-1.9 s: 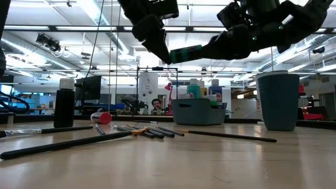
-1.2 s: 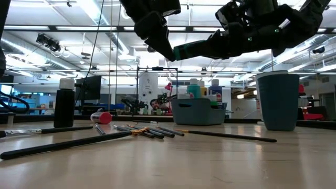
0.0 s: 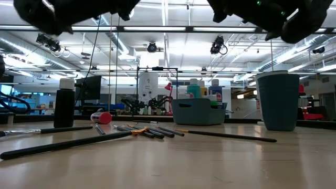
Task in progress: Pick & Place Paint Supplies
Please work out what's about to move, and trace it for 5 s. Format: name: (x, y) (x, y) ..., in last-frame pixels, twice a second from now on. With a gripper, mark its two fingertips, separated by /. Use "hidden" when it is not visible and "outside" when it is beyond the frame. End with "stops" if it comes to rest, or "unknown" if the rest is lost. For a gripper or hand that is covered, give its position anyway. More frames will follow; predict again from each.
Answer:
green paint bottle: hidden hidden hidden hidden hidden (196, 53) (196, 64) (196, 83) (196, 102) (196, 106) (196, 106)
robot's left gripper: outside outside outside outside outside (184, 25)/(187, 21) (201, 69)/(206, 68) (199, 91)/(204, 90) (199, 99)/(203, 98) (197, 97)/(203, 97) (187, 54)/(192, 50)
robot's right gripper: outside outside outside outside outside (217, 49)/(217, 50) (222, 61)/(222, 60) (223, 62)/(223, 61) (225, 64)/(225, 63) (225, 64)/(225, 63) (220, 58)/(221, 58)

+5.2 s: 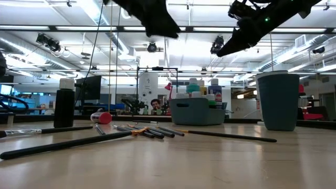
black paint bottle with white cap: (65, 103) (65, 103) (65, 103) (65, 103) (65, 103) (66, 102) (79, 88) (127, 56) (175, 107) (193, 115) (208, 121)
robot's left gripper: (177, 37)/(179, 32) (147, 15)/(147, 7) (119, 59)/(118, 54) (102, 74)/(95, 67) (94, 89)/(88, 84) (91, 97)/(87, 92) (99, 84)/(99, 78) (138, 34)/(141, 28) (189, 56)/(192, 54) (195, 70)/(197, 69) (188, 82)/(192, 80)
robot's right gripper: (217, 55)/(219, 55) (215, 52)/(217, 52) (214, 49)/(215, 50) (208, 38)/(211, 40) (203, 20)/(207, 24) (203, 18)/(206, 22) (202, 19)/(206, 24) (215, 54)/(218, 58) (226, 80)/(228, 80) (222, 73)/(222, 75) (211, 73)/(209, 76)

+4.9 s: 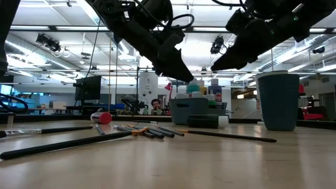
black paint bottle with white cap: (208, 121) (208, 121) (207, 121) (212, 103) (210, 104) (209, 106) (208, 107) stops
robot's left gripper: (190, 81)/(193, 79) (178, 58)/(182, 54) (170, 46)/(172, 42) (167, 50)/(168, 47) (165, 51)/(167, 49) (165, 51)/(166, 49) (157, 59)/(158, 58) (155, 59)/(157, 58) (143, 34)/(144, 33) (118, 71)/(121, 70) (96, 97)/(105, 94)
robot's right gripper: (214, 65)/(211, 69) (220, 111)/(220, 109) (220, 125)/(220, 122) (225, 103)/(223, 101) (221, 75)/(216, 71) (213, 82)/(207, 78) (213, 92)/(204, 88) (212, 80)/(204, 70) (206, 48)/(203, 50) (193, 30)/(191, 36) (194, 36)/(192, 40)

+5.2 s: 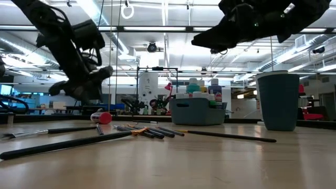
red paint bottle: (101, 118) (100, 118) (98, 118) (115, 109) (139, 65) (162, 22) (171, 3) (171, 1) (180, 12) (189, 23) (191, 30)
robot's left gripper: (90, 106)/(102, 102) (94, 122)/(108, 118) (102, 124)/(112, 122) (123, 113)/(131, 109) (161, 42)/(165, 35) outside outside outside outside (189, 17)/(195, 4) (189, 18)/(194, 8)
robot's right gripper: (195, 39)/(192, 42) (195, 40)/(192, 43) (195, 40)/(192, 43) (195, 40)/(192, 43) (194, 38)/(192, 43) outside/(185, 11) outside/(166, 3) outside/(166, 0) (179, 8)/(177, 14) (189, 42)/(188, 44) (187, 38)/(186, 40)

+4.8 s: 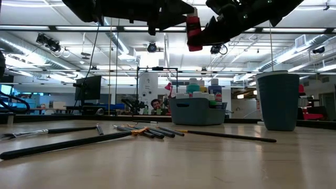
red paint bottle: (194, 30) (188, 29) (186, 29) (186, 46) (185, 75) (185, 90) (184, 96) (186, 99) (188, 100) stops
robot's left gripper: (188, 19)/(194, 10) (189, 18)/(194, 9) (188, 23)/(192, 17) (183, 35)/(188, 30) (188, 62)/(193, 58) (185, 91)/(191, 89) (184, 92)/(193, 89) (184, 70)/(194, 67) (177, 90)/(185, 90) (183, 70)/(190, 69) (179, 83)/(185, 83)
robot's right gripper: (189, 43)/(188, 44) (183, 43)/(182, 44) (180, 41)/(180, 42) (191, 63)/(193, 62) (207, 79)/(206, 77) (207, 79)/(206, 76) (203, 74)/(202, 74) (203, 70)/(201, 73) (203, 70)/(201, 73) (203, 70)/(201, 73) (200, 67)/(198, 69)

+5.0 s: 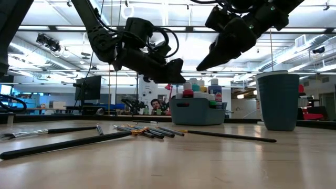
thin black paintbrush with gold ferrule: (226, 135) (226, 135) (226, 135) (226, 135) (228, 120) (237, 89) (251, 53) (260, 79) hidden hidden hidden
robot's left gripper: (179, 83)/(185, 83) (176, 54)/(181, 53) (157, 18)/(161, 13) (158, 15)/(161, 9) (157, 18)/(159, 14) (156, 23)/(157, 21) (158, 19)/(159, 16) (158, 18)/(159, 15) (147, 41)/(149, 40) (140, 74)/(142, 71) (95, 117)/(101, 115)
robot's right gripper: (200, 67)/(198, 69) (198, 70)/(196, 77) (177, 106)/(180, 108) (178, 133)/(183, 131) (182, 130)/(182, 130) (201, 45)/(201, 45) (234, 37)/(234, 37) (244, 59)/(245, 59) (240, 32)/(243, 34) outside/(237, 3) outside/(235, 4)

